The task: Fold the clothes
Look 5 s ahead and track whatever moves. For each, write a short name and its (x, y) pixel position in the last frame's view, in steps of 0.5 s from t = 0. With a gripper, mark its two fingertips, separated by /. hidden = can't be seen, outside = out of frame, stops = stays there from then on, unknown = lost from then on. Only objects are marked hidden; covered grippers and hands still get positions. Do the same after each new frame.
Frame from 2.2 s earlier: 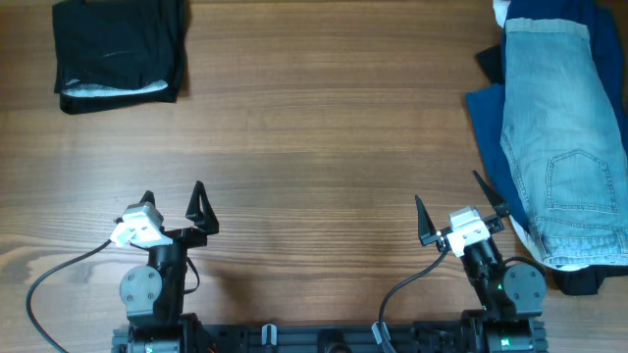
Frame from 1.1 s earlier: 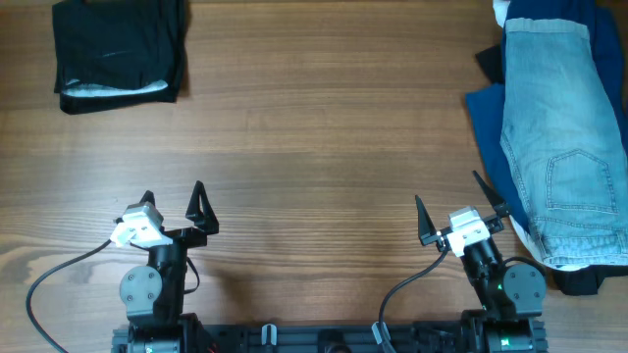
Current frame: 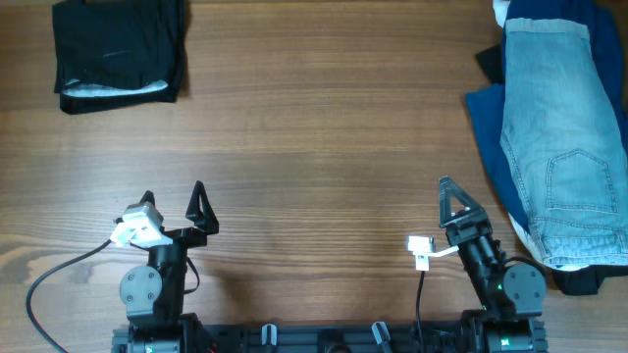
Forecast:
robot's left gripper: (152, 191)/(198, 182) (157, 195)/(202, 185) (166, 186)/(211, 182) (186, 179)/(231, 186) (176, 147)/(221, 141) (192, 134)/(229, 117) (193, 136)/(229, 117) (195, 137)/(230, 119) stops
robot's right gripper: (446, 189)/(440, 180) (447, 188)/(440, 180) (378, 244)/(405, 202) (388, 203)/(428, 154) (389, 111)/(422, 76) (505, 81)/(549, 100) (577, 129)/(610, 170) (543, 154)/(567, 188) (537, 167)/(564, 205) (525, 209)/(545, 249) (535, 223)/(553, 261)

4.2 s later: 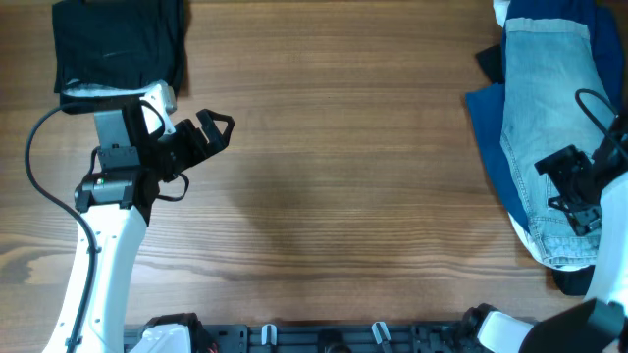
light blue denim shorts: (563, 149) (563, 149) (563, 149) (557, 140) (546, 125) (434, 150) (362, 187) (343, 187) (332, 177) (324, 172) (323, 172)
robot's left gripper: (197, 140)/(232, 121) (197, 140)/(232, 121) (196, 140)/(231, 121) (195, 140)/(231, 120) (193, 139)/(229, 119) (152, 132)/(188, 109) (128, 136)/(164, 109) (230, 149)/(274, 154) (273, 173)/(273, 173) (260, 136)/(262, 136) (253, 136)/(254, 137)
robot's right gripper: (543, 174)/(570, 216) (534, 213)/(553, 252) (542, 222)/(561, 262) (547, 227)/(558, 256) (521, 174)/(521, 174) (337, 189)/(337, 189) (273, 201)/(301, 170) (392, 104)/(438, 96) (398, 104)/(436, 99) (396, 124)/(423, 133) (410, 113)/(437, 127)

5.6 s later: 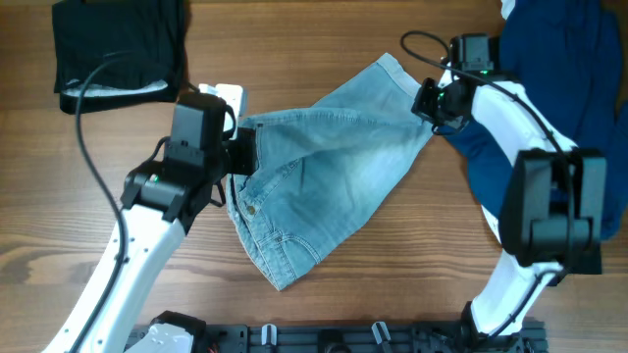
light blue denim shorts: (322, 170) (316, 157) (339, 222) (317, 191) (295, 161) (278, 137) (279, 137) (286, 137) (287, 137) (295, 134) (298, 132)
robot's left gripper: (243, 133)/(244, 133) (199, 127)/(200, 128) (172, 180)/(173, 180) (193, 98)/(194, 98) (148, 88)/(177, 73) (139, 156)/(188, 132) (163, 175)/(208, 153) (163, 173)/(208, 151) (162, 171)/(208, 150) (162, 170)/(208, 148) (164, 198)/(209, 172)
robot's right gripper: (420, 110)/(421, 110) (523, 107)/(523, 107) (574, 169)/(574, 169) (464, 32)/(465, 32) (379, 21)/(411, 28) (374, 117)/(409, 124) (376, 163)/(377, 163) (408, 146)/(451, 153) (366, 138)/(393, 130) (400, 120)/(400, 120) (436, 93)/(459, 102)

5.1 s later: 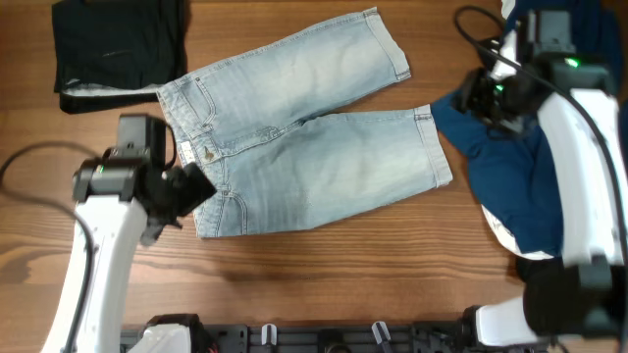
light blue denim shorts: (298, 132) (298, 133) (297, 134) (295, 136) (298, 157) (289, 159) (292, 153) (288, 150) stops
robot's left gripper: (163, 219)/(207, 187) (212, 257)/(227, 217) (214, 227)/(215, 227) (215, 228)/(215, 228) (219, 250)/(219, 250) (205, 267)/(205, 266) (174, 200)/(174, 200) (139, 178)/(166, 134) (167, 225)/(192, 196) (160, 227)/(193, 190) (153, 212)/(185, 185)
robot's right gripper: (451, 103)/(475, 116) (454, 155)/(475, 171) (435, 179)/(457, 193) (416, 191)/(420, 194) (460, 154)/(461, 154) (423, 108)/(423, 108) (388, 89)/(388, 89) (362, 77)/(401, 76) (354, 96)/(360, 95) (364, 77)/(402, 79) (384, 94)/(384, 94)

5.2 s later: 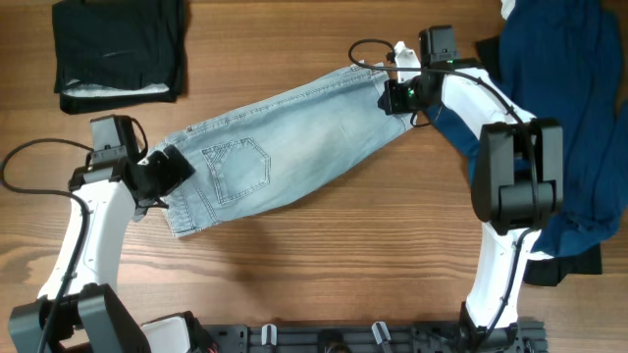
light blue denim shorts: (284, 150) (284, 150) (282, 152) (268, 150) (267, 145) (300, 147) (310, 151) (306, 145) (234, 122) (163, 100) (109, 75)
robot's left gripper: (151, 198)/(187, 168) (161, 196)/(195, 170) (171, 190)/(180, 182) (150, 149)/(152, 148) (199, 112)/(201, 112) (312, 109)/(313, 108) (320, 110)/(363, 103) (338, 151)/(374, 180) (350, 146)/(358, 153) (231, 75)/(236, 76) outside
robot's right gripper: (381, 103)/(381, 103) (379, 105)/(379, 105) (379, 105)/(379, 105) (372, 108)/(375, 108) (343, 135)/(343, 135) (340, 136)/(341, 136) (408, 61)/(418, 68) (413, 69)/(434, 78) (414, 69)/(436, 78) stops

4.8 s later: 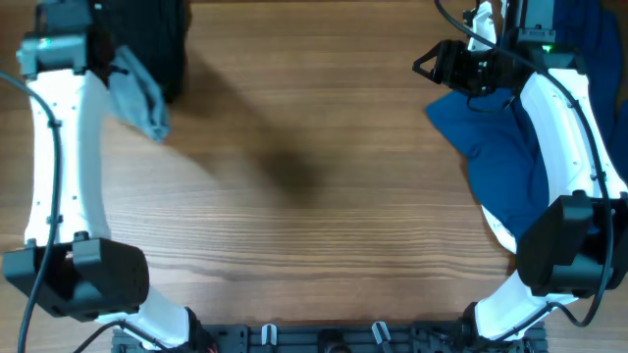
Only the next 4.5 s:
light blue denim shorts: (120, 86) (93, 58) (102, 53) stops
robot's left gripper: (87, 19)/(93, 17) (74, 25)/(78, 22) (112, 10)/outside outside outside outside outside (98, 5)/outside (118, 134)/(175, 122) (135, 169)/(193, 168)
robot's right gripper: (415, 67)/(436, 76) (419, 67)/(442, 76) (408, 69)/(437, 78) (440, 54)/(494, 51) (456, 68)/(520, 56) (427, 185)/(478, 173) stops

